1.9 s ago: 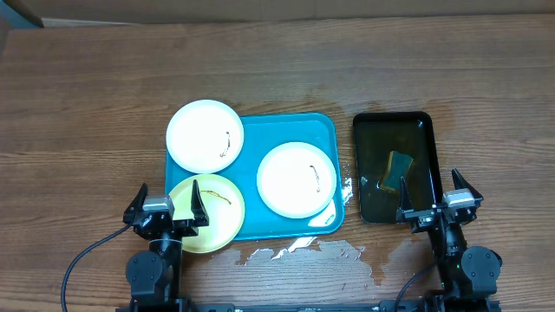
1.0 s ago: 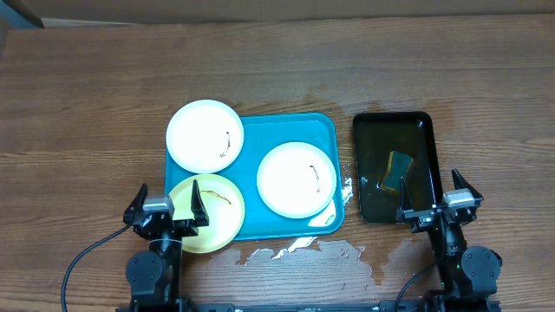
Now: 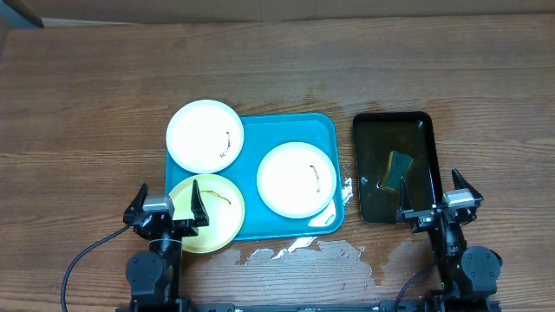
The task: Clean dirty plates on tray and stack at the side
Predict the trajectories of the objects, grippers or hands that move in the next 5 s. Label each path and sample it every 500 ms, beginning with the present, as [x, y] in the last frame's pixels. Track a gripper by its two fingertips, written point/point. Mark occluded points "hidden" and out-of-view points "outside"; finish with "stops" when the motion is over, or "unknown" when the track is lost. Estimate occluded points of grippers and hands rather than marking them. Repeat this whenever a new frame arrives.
robot's right gripper: [404, 178]/[452, 173] [413, 172]/[459, 171] [425, 129]/[475, 139] [396, 136]/[426, 150] [390, 152]/[417, 167] [392, 159]/[413, 172] [389, 159]/[411, 170] [389, 160]/[408, 168] [391, 163]/[405, 169] [389, 161]/[415, 172] [390, 189]/[402, 194]

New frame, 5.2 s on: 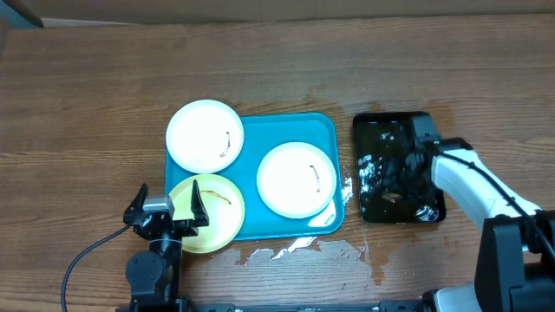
green and yellow sponge: [395, 180] [396, 179] [396, 179] [396, 179] [396, 179] [396, 179] [395, 180] [392, 180] [392, 175] [394, 166] [376, 163]
robot's left gripper: [148, 185]/[194, 182] [145, 184]/[192, 181] [160, 176]/[211, 187] [190, 144]/[223, 142] [247, 175]/[269, 173] [262, 185]/[271, 184] [265, 176]/[269, 176] [258, 178]/[275, 177] [258, 180]/[274, 178] [258, 179]/[275, 177] [259, 177]/[275, 174]
robot's right gripper: [387, 185]/[408, 195] [382, 168]/[411, 181] [379, 165]/[413, 180] [378, 166]/[413, 181] [380, 167]/[411, 180] [380, 167]/[410, 180] [380, 171]/[409, 183] [383, 177]/[405, 187] [393, 184]/[393, 184] [393, 165]/[393, 166] [390, 164]/[390, 164]

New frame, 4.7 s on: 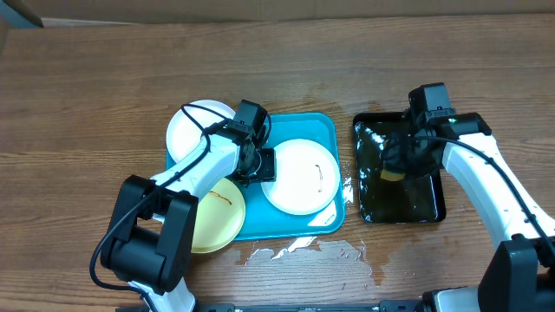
white plate: [300, 177] [300, 168] [299, 159] [299, 159] [299, 159] [298, 162] [299, 167] stops
green and yellow sponge: [395, 163] [363, 164] [331, 165] [320, 167] [317, 168] [311, 168] [312, 166] [312, 164] [311, 160] [312, 154] [313, 150]
robot's right gripper: [395, 163]/[396, 164] [379, 163]/[379, 163] [331, 168]/[332, 168] [317, 161]/[317, 160] [304, 171]/[330, 164] [314, 182]/[322, 179] [323, 175]/[324, 175] [319, 180]/[320, 180] [321, 172]/[321, 172] [328, 166]/[329, 166] [327, 164]/[327, 164]

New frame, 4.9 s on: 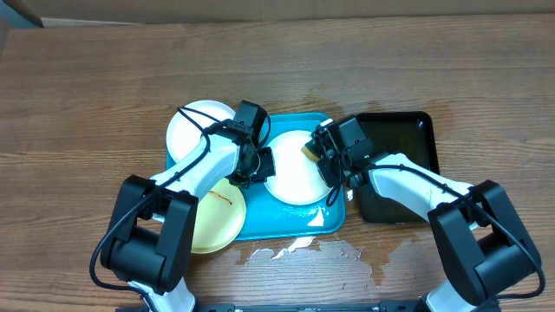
white plate: [299, 168] [299, 168] [299, 168] [299, 170] [299, 170] [300, 171] [301, 174] [302, 187] [302, 189] stops
green and yellow sponge: [314, 151] [310, 146] [305, 142] [297, 134] [297, 142] [315, 145] [355, 136] [392, 177] [382, 175] [341, 167] [321, 175]
robot's left gripper: [264, 178]/[264, 178] [264, 178]/[264, 178] [264, 178]/[264, 178] [264, 178]/[264, 178] [264, 178]/[264, 178] [264, 178]/[264, 178] [256, 193]/[270, 190] [264, 190]/[265, 190] [259, 190]/[270, 190] [265, 190]/[265, 190] [265, 190]/[265, 190]
robot's right gripper: [328, 165]/[328, 165] [321, 155]/[321, 155] [318, 155]/[319, 155] [308, 149]/[308, 148] [310, 157]/[311, 157] [318, 154]/[319, 153] [366, 153]/[366, 153] [391, 189]/[392, 189] [385, 173]/[385, 173] [334, 188]/[335, 188] [321, 183]/[322, 183]

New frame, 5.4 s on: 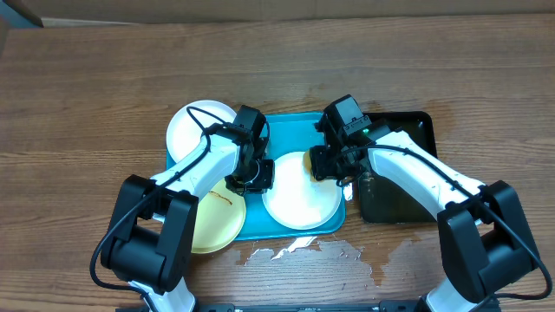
white plate: [301, 191] [301, 191] [299, 193] [295, 179] [297, 163] [303, 144] [319, 125] [345, 109] [380, 93] [414, 95] [430, 94]
green and yellow sponge: [317, 165] [306, 158] [351, 155] [383, 157] [396, 159] [403, 166] [402, 186] [398, 194] stops
robot's left gripper: [265, 190]/[265, 190] [265, 190]/[265, 190] [262, 195]/[262, 195] [258, 173]/[258, 173] [258, 159]/[258, 159] [262, 143]/[262, 143] [280, 126]/[280, 126] [302, 106]/[302, 106] [333, 85]/[333, 85] [372, 80]/[372, 80] [388, 76]/[388, 76]
robot's right gripper: [315, 172]/[316, 172] [309, 168]/[310, 168] [354, 164]/[354, 164] [386, 168]/[386, 168] [400, 167]/[400, 167] [403, 172]/[405, 173] [399, 194]/[404, 197] [397, 180]/[413, 189] [410, 170]/[429, 183] [414, 166]/[434, 180] [417, 161]/[438, 175]

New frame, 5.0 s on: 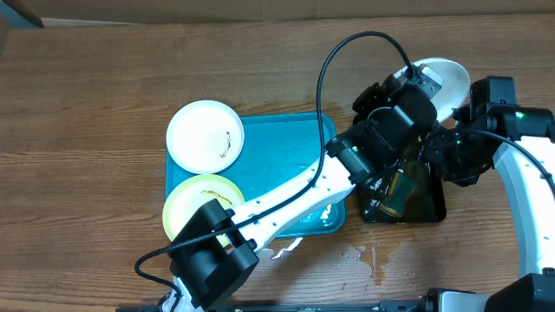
white plate: [430, 94] [421, 82] [394, 77] [319, 75] [151, 85] [111, 132] [123, 147] stops
white plate: [205, 136] [205, 136] [205, 136] [205, 136] [205, 136] [205, 136] [205, 136] [205, 136] [207, 136] [221, 138] [244, 143]
robot's left gripper: [388, 76]/[388, 76] [384, 71]/[384, 71] [374, 80]/[374, 80] [279, 59]/[279, 59] [96, 114]/[96, 114] [86, 163]/[86, 163] [88, 181]/[104, 163] [119, 162]/[140, 141] [168, 127]/[187, 123] [183, 130]/[197, 128] [215, 139]/[228, 138]
robot's right gripper: [417, 161]/[438, 175] [415, 160]/[440, 176] [415, 159]/[441, 177] [410, 157]/[444, 179] [407, 155]/[443, 179] stops

